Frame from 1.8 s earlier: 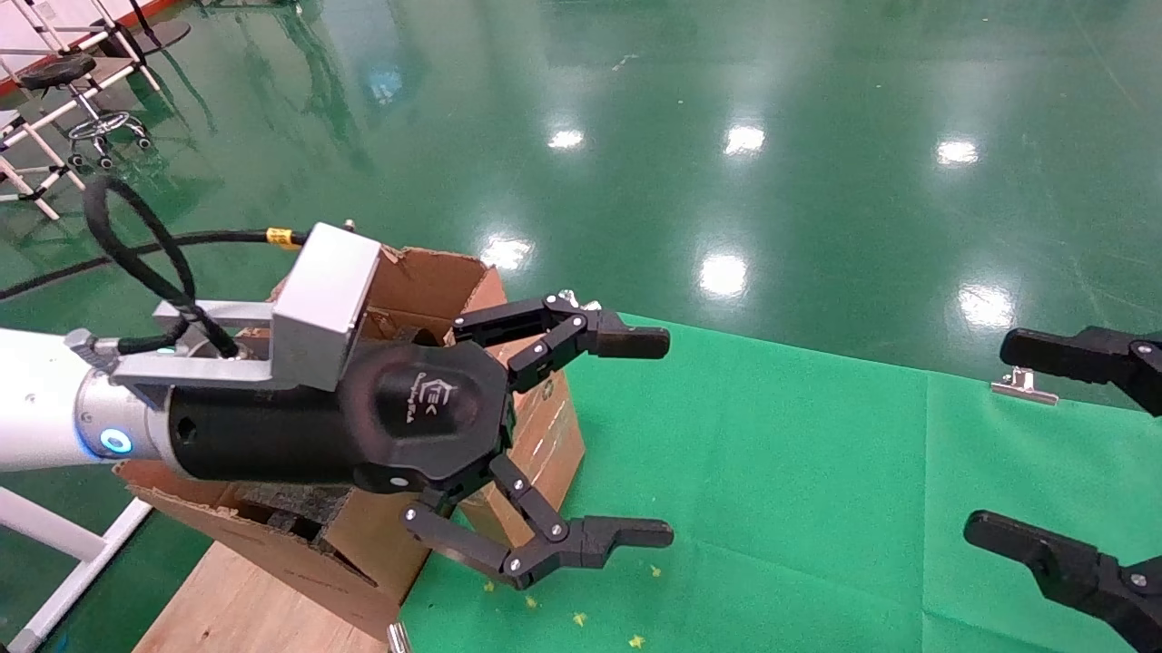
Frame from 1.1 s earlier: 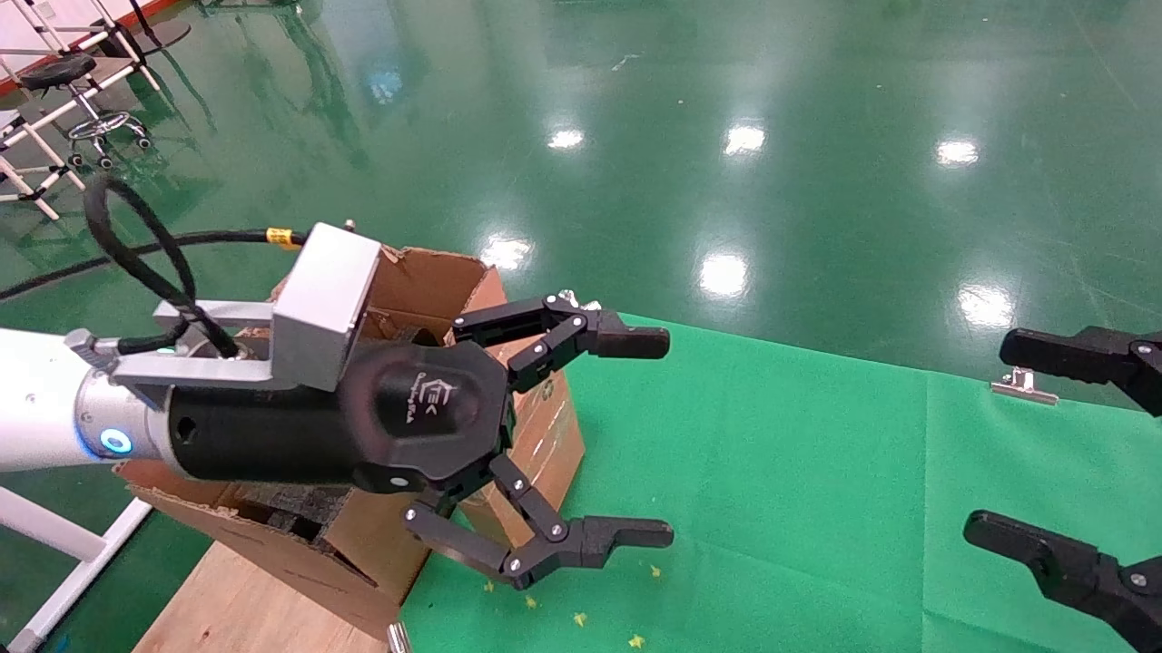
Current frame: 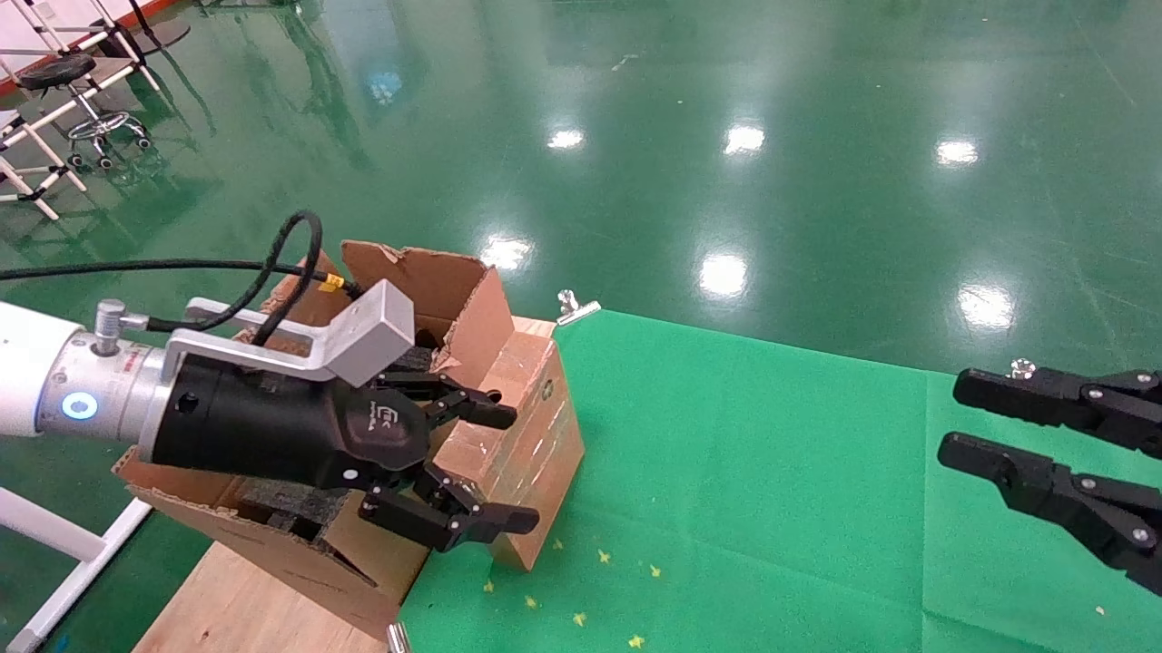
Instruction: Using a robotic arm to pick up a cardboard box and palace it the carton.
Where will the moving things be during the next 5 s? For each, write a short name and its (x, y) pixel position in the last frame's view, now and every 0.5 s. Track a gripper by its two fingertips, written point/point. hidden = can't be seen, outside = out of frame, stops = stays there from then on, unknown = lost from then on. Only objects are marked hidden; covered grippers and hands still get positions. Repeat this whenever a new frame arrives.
small taped cardboard box: (510, 446) (510, 446) (510, 446) (510, 446) (510, 446) (486, 375) (444, 258) (403, 140) (261, 287) (249, 323) (260, 343)
robot's left gripper: (523, 528)/(514, 438) (517, 462)/(495, 394) (519, 451)/(492, 393) (522, 466)/(495, 410) (522, 466)/(496, 412) (523, 460)/(504, 422) (529, 389)/(520, 373) (399, 167)/(391, 158) (275, 245)/(267, 240) (250, 293)/(242, 290) (257, 331)/(249, 328)

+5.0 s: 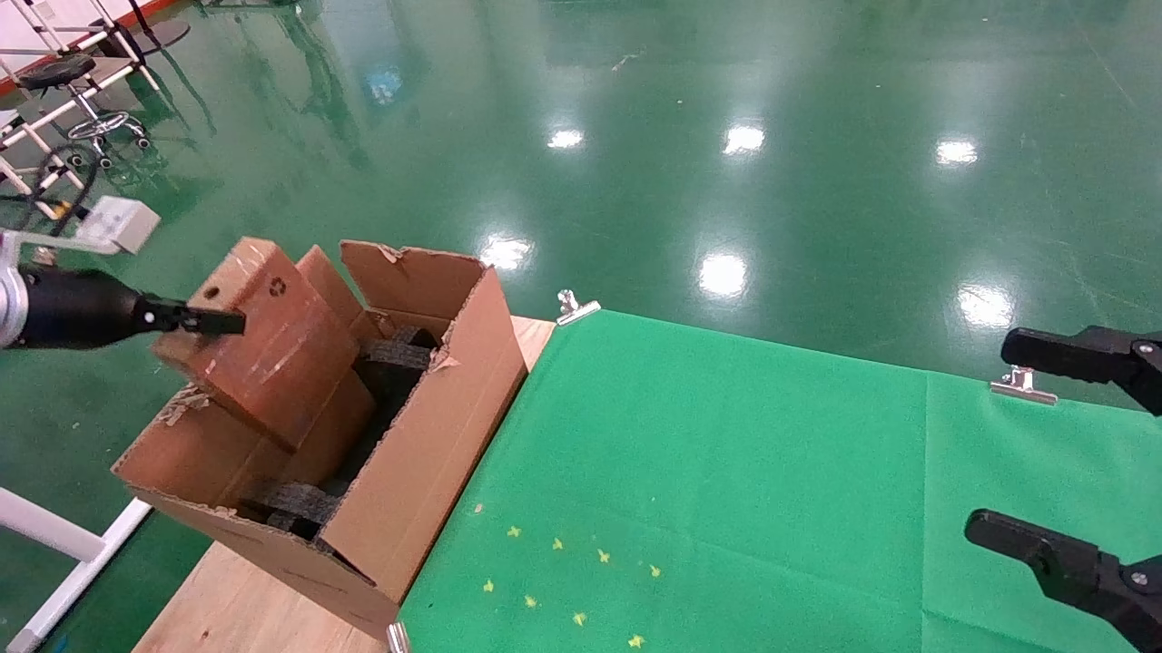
small taped cardboard box: (260, 343) (266, 375) (267, 387) (268, 390) (279, 397) (297, 411) (308, 418) (319, 427) (347, 459) stops
robot's left gripper: (257, 331)/(249, 328) (267, 375)/(262, 373) (252, 370)/(247, 368) (255, 382)/(250, 380) (273, 387)/(268, 385) (297, 412)/(292, 410) (318, 424)/(313, 422) (319, 419)/(310, 415) (330, 405)/(303, 395) (380, 322)/(338, 310) (463, 239)/(427, 238)

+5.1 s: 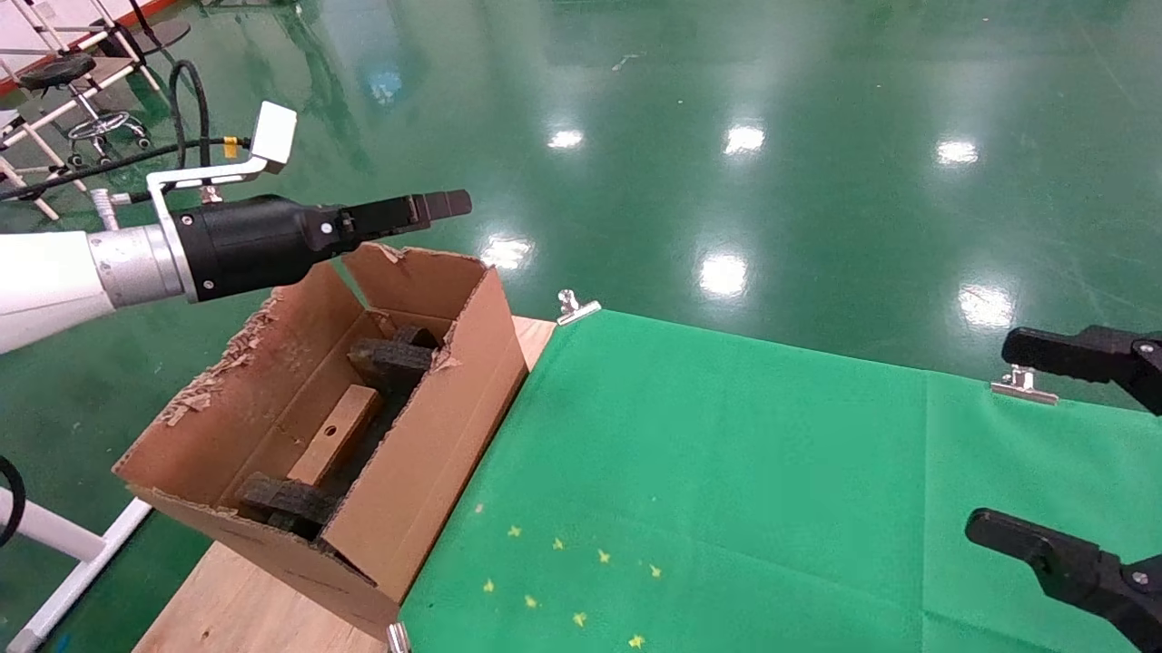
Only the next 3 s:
robot's left gripper: (470, 233)/(436, 234) (497, 232)/(464, 221) (543, 258)/(513, 220) (595, 330)/(573, 254) (647, 483)/(643, 345) (668, 614)/(679, 428) (665, 590)/(673, 413)

